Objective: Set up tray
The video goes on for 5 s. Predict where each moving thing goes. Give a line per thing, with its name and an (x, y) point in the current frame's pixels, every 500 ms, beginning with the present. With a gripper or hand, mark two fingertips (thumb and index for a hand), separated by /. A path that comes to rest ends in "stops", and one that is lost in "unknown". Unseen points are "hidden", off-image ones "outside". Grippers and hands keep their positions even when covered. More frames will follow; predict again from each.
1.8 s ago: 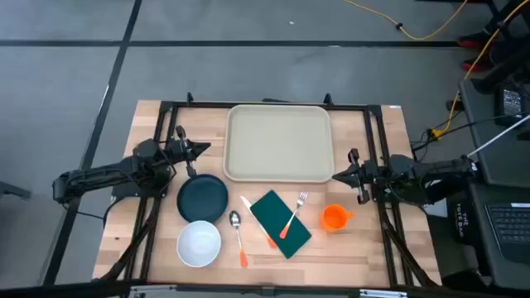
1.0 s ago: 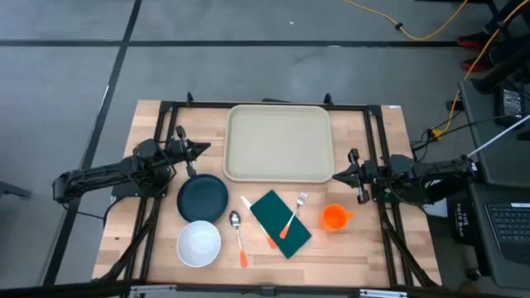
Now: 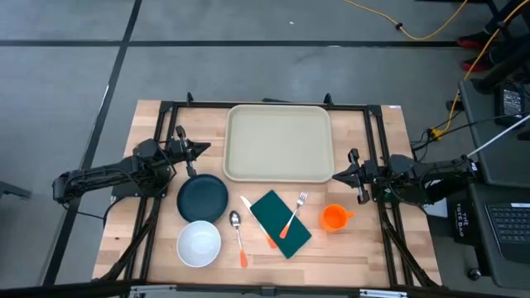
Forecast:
robot's left gripper: (211, 145)/(211, 145) (211, 145)/(211, 145) (211, 145)/(211, 145) (211, 145)/(211, 145) (211, 145)/(211, 145) (211, 145)/(211, 145) (211, 145)/(211, 145) (211, 145)/(211, 145) (211, 144)/(211, 145) (211, 148)/(212, 148) (217, 159)/(217, 159)
robot's right gripper: (333, 177)/(333, 177) (333, 177)/(333, 177) (333, 177)/(333, 177) (333, 177)/(333, 177) (333, 177)/(333, 177) (333, 177)/(333, 177) (333, 177)/(333, 177) (333, 176)/(332, 175) (334, 174)/(334, 174) (334, 163)/(334, 163) (329, 159)/(329, 158)

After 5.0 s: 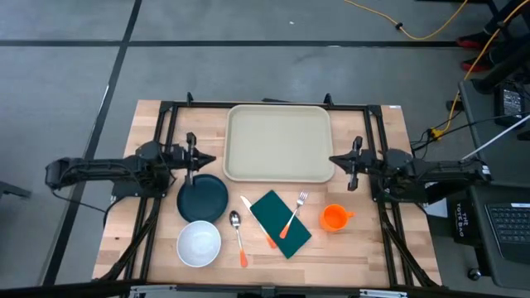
robot's left gripper: (217, 159)/(217, 159) (236, 164)/(236, 164) (241, 166)/(241, 166) stops
robot's right gripper: (329, 159)/(329, 158) (326, 159)/(326, 159) (324, 164)/(324, 163) (318, 178)/(318, 178) (327, 188)/(327, 188) (331, 202)/(331, 202) (332, 203)/(332, 202) (334, 205)/(334, 204) (333, 203)/(333, 201) (331, 201)/(331, 199) (329, 201)/(330, 193)

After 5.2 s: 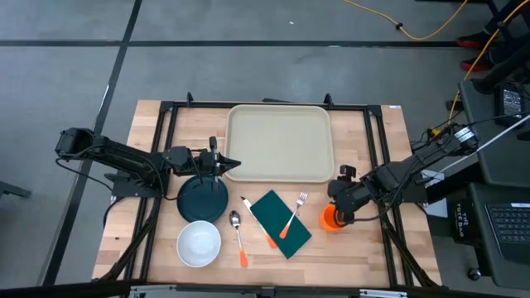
orange cup: (335, 218) (335, 218) (335, 218) (335, 218) (335, 218) (335, 218) (335, 218) (335, 218) (335, 214) (333, 214) (328, 206)
robot's right gripper: (331, 204)/(331, 191) (345, 211)/(345, 195) (354, 221)/(354, 206) (352, 221)/(353, 207) (350, 222)/(351, 208) (350, 222)/(350, 208) (348, 223)/(347, 209) (348, 221)/(348, 212) (349, 218)/(349, 214) (347, 219)/(347, 216) (343, 212)/(343, 209)

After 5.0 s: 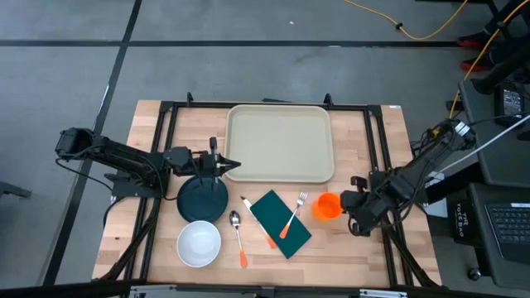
orange cup: (328, 206) (318, 190) (310, 174) (300, 160) (292, 151) (290, 147) stops
robot's left gripper: (241, 164)/(241, 164) (241, 163)/(241, 163) (244, 158)/(244, 158) (246, 154)/(246, 155) (257, 146)/(257, 147) (261, 142)/(261, 147) (273, 146)/(271, 152) (278, 148)/(275, 154) (278, 150)/(276, 156) (278, 150)/(275, 156) (276, 146)/(274, 152)
robot's right gripper: (343, 212)/(343, 209) (333, 194)/(333, 191) (321, 173)/(321, 170) (317, 165)/(317, 163) (305, 155)/(305, 152) (303, 149)/(303, 146) stops

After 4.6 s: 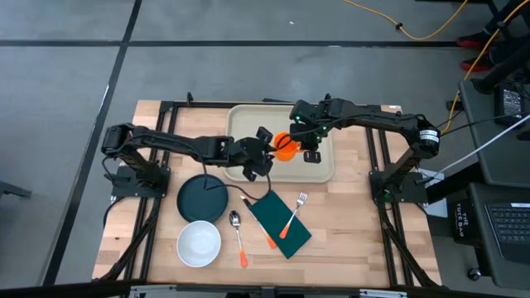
orange cup: (287, 147) (286, 147) (285, 147) (284, 147) (285, 149) (286, 150) (285, 149) (283, 148) (277, 147) (265, 144) (254, 134)
robot's left gripper: (277, 150)/(274, 155) (276, 146)/(274, 152) (277, 147)/(274, 153) (275, 148)/(273, 152) (274, 153)/(274, 154) (276, 155)/(275, 157) (275, 156)/(275, 156) (273, 156)/(273, 156) (269, 154)/(269, 154) (252, 154)/(252, 154) (245, 144)/(245, 144)
robot's right gripper: (301, 149)/(300, 147) (301, 149)/(300, 147) (299, 150)/(299, 147) (297, 150)/(297, 147) (295, 150)/(295, 147) (294, 149)/(294, 147) (293, 149)/(293, 146) (292, 150)/(291, 143) (295, 145)/(294, 132) (294, 143)/(293, 134) (296, 132)/(296, 131)

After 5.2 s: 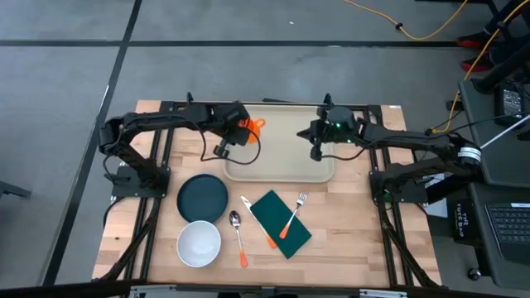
orange cup: (250, 131) (250, 119) (250, 109) (248, 107) (249, 110) stops
operator's hand: outside outside (207, 282)/(185, 275) (210, 267)/(189, 257) (214, 266)/(196, 253) (215, 265)/(199, 252) (218, 264)/(202, 249) (217, 265)/(201, 250) (217, 265)/(201, 250) (217, 263)/(202, 249) (219, 259)/(203, 247)
robot's left gripper: (241, 139)/(241, 139) (239, 119)/(239, 119) (241, 115)/(241, 115) (235, 113)/(235, 113) (239, 114)/(239, 114) (238, 117)/(238, 117) (240, 116)/(240, 116) stops

